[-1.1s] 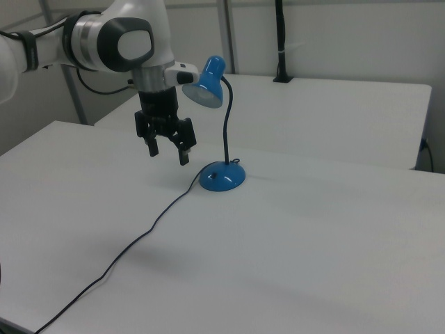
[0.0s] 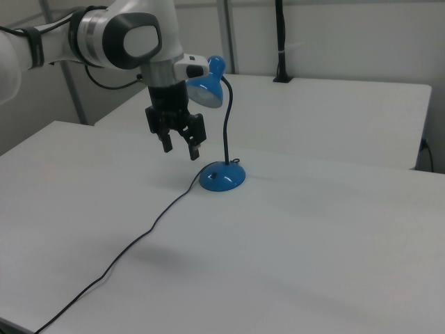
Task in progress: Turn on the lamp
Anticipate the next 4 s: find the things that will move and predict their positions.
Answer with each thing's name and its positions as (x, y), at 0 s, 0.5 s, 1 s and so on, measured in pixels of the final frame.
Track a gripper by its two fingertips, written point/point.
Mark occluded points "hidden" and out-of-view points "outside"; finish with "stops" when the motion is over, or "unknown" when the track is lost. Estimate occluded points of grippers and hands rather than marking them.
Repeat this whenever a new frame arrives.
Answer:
gripper: (195, 158)/(170, 151) (197, 152)/(196, 152) (212, 156)/(211, 156) (216, 170)/(216, 170) (218, 172)/(218, 172) (217, 174)/(217, 174) (217, 172)/(216, 172) (207, 162)/(207, 162) (184, 158)/(174, 155)

